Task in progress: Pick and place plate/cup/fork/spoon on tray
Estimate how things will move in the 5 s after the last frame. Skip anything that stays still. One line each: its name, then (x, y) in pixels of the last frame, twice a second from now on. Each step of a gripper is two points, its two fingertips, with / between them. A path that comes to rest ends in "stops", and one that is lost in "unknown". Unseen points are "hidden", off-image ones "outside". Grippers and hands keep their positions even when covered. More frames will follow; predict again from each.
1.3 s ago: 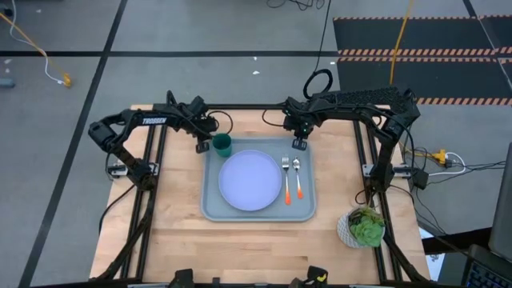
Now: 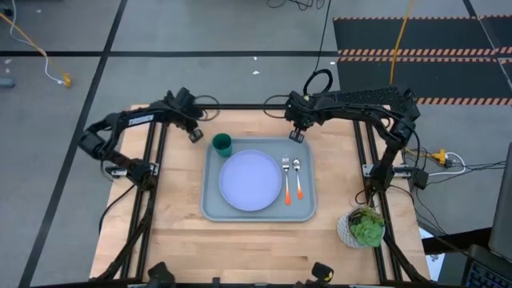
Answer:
robot's left gripper: (198, 127)/(198, 127) (204, 117)/(204, 118) (214, 143)/(214, 143) (211, 158)/(211, 158) (204, 160)/(204, 160) (202, 166)/(202, 166) (201, 174)/(201, 174) (200, 172)/(200, 172) stops
robot's right gripper: (297, 124)/(297, 124) (288, 126)/(288, 126) (284, 156)/(284, 156) (292, 163)/(292, 163) (304, 165)/(304, 165) (307, 168)/(307, 168) (307, 169)/(307, 169) (309, 175)/(309, 175) (311, 177)/(311, 177) (314, 177)/(314, 177) (321, 173)/(321, 173)

